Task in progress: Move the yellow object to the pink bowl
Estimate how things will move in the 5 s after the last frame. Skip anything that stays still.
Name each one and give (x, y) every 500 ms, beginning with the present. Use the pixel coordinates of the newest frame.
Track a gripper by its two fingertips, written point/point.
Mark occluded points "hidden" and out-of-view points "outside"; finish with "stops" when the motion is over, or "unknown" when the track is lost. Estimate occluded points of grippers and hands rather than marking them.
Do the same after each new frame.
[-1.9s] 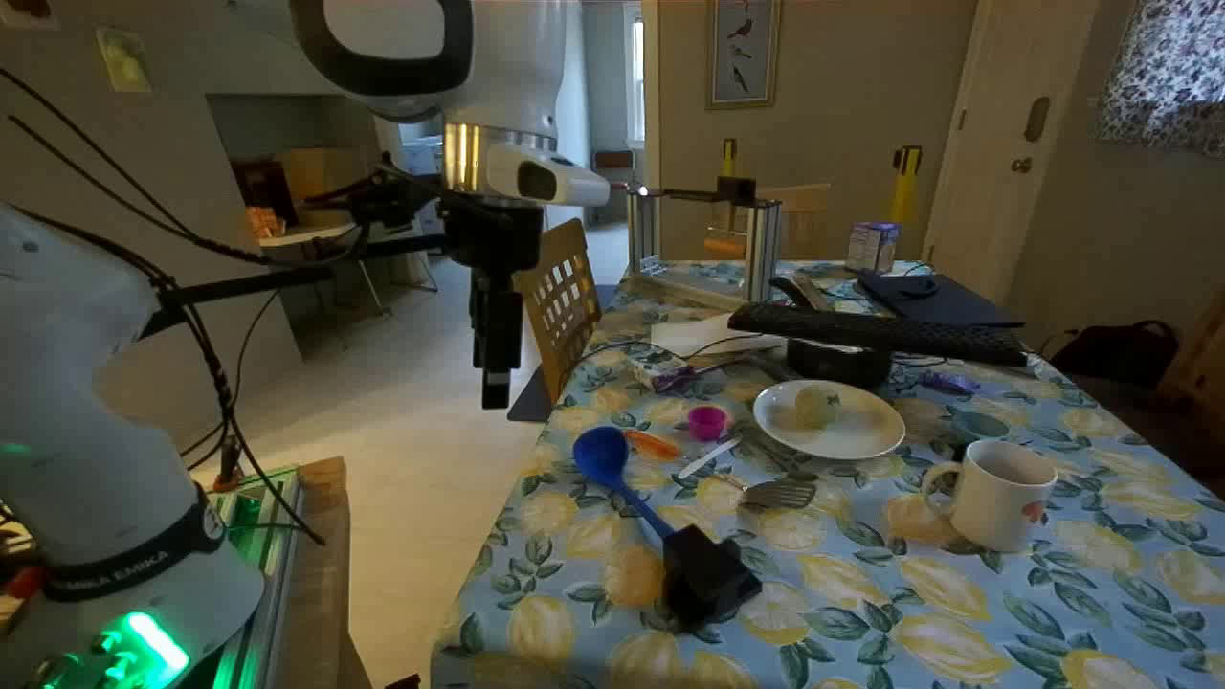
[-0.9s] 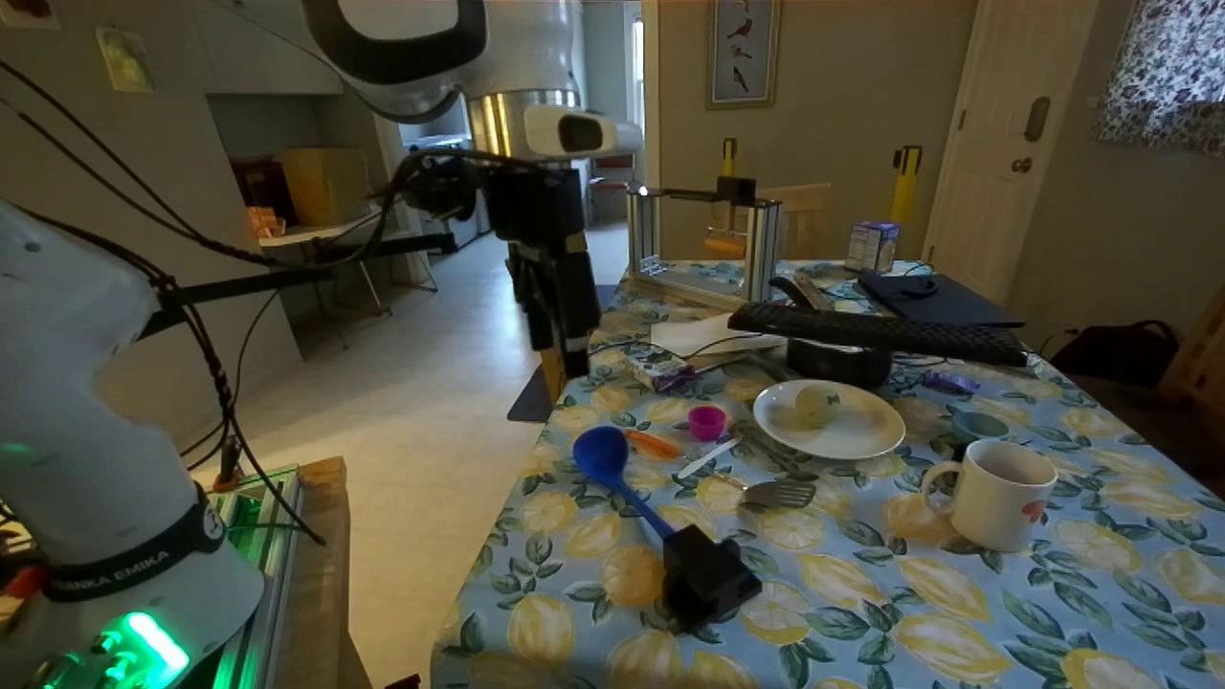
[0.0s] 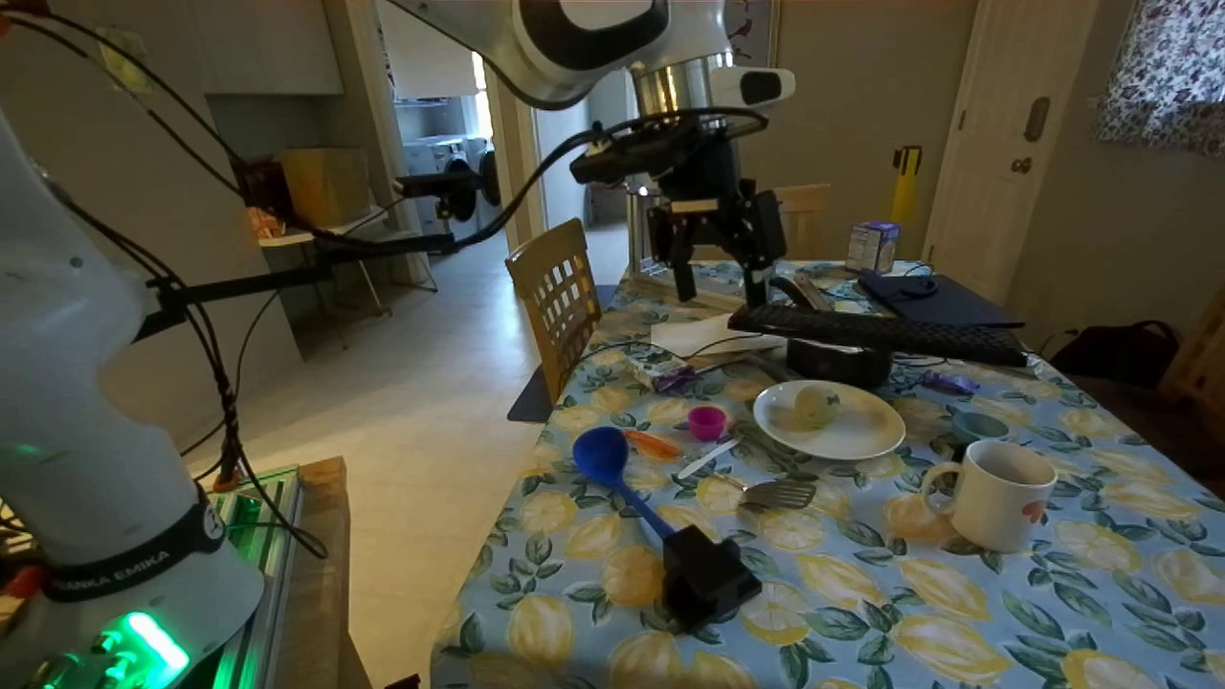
gripper: (758, 305)/(693, 300) (767, 302)/(703, 297) (853, 281)/(784, 279) (837, 311)/(774, 302) (842, 357)/(781, 340) (837, 366)/(778, 351) (839, 392)/(783, 378) (841, 395)/(785, 380) (849, 401)/(797, 383) stops

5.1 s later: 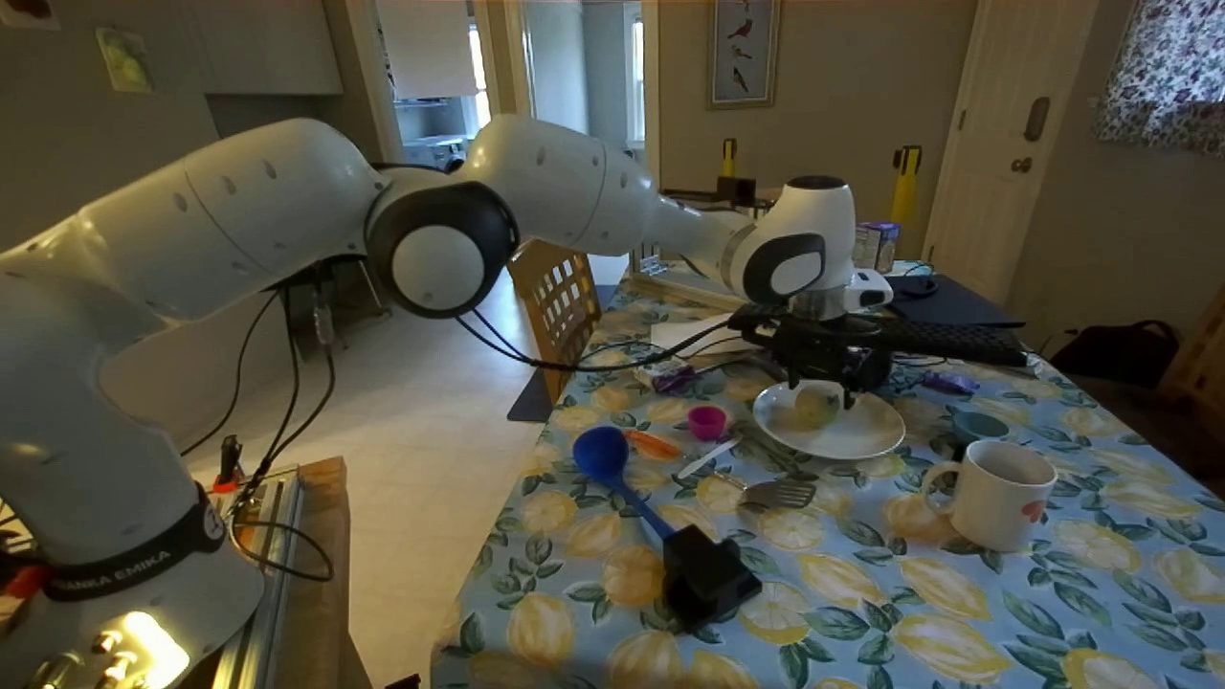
pale yellow plush toy: (817, 408) (817, 408) (817, 408) (810, 402) (801, 395) (760, 366) (733, 367) (720, 369) (702, 356) (670, 360) (683, 369)
gripper: (848, 407)/(797, 389) (839, 408)/(790, 387) (842, 416)/(793, 393) (841, 423)/(805, 406) (827, 414)/(792, 398) (780, 375)/(751, 362) (745, 382)/(727, 366) (733, 383)/(717, 366) (720, 365)/(701, 355) (678, 365)/(667, 357) (677, 381)/(677, 370)

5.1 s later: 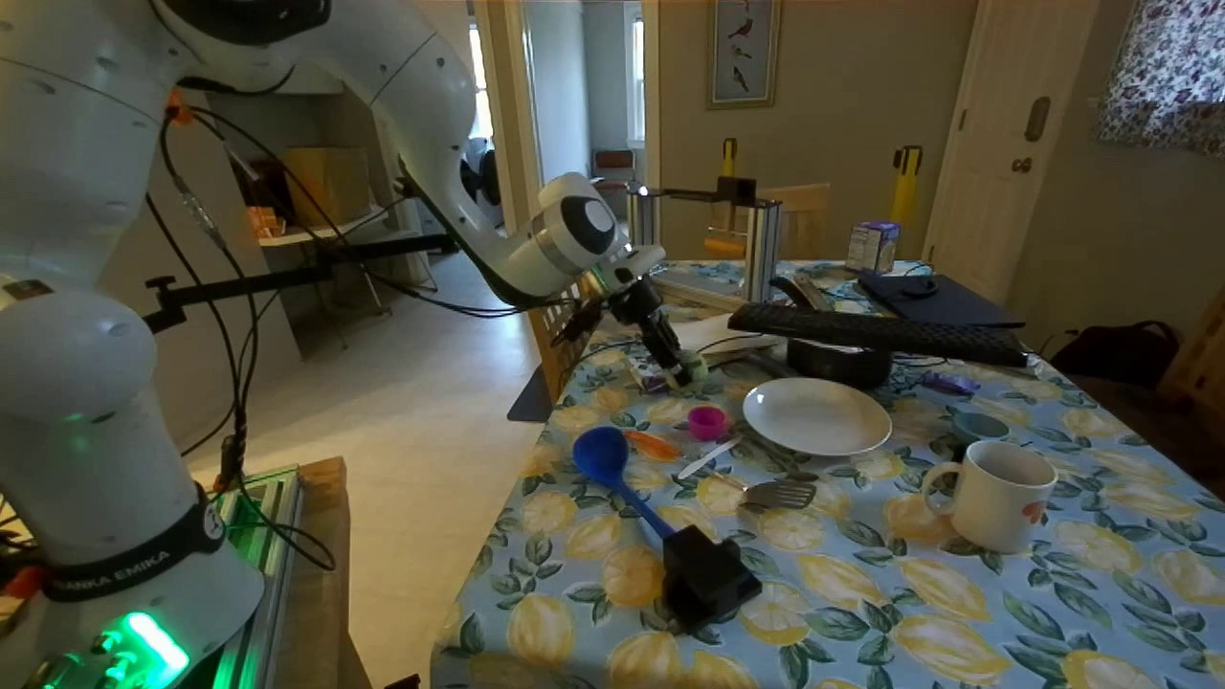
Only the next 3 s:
pale yellow plush toy: (687, 371) (696, 371) (701, 380) (705, 392) (713, 393) (709, 399) (706, 403)
gripper: (686, 381)/(686, 368) (697, 381)/(694, 366) (705, 393)/(700, 375) (706, 409)/(700, 389) (716, 408)/(708, 389) (718, 408)/(708, 387) (717, 403)/(703, 378)

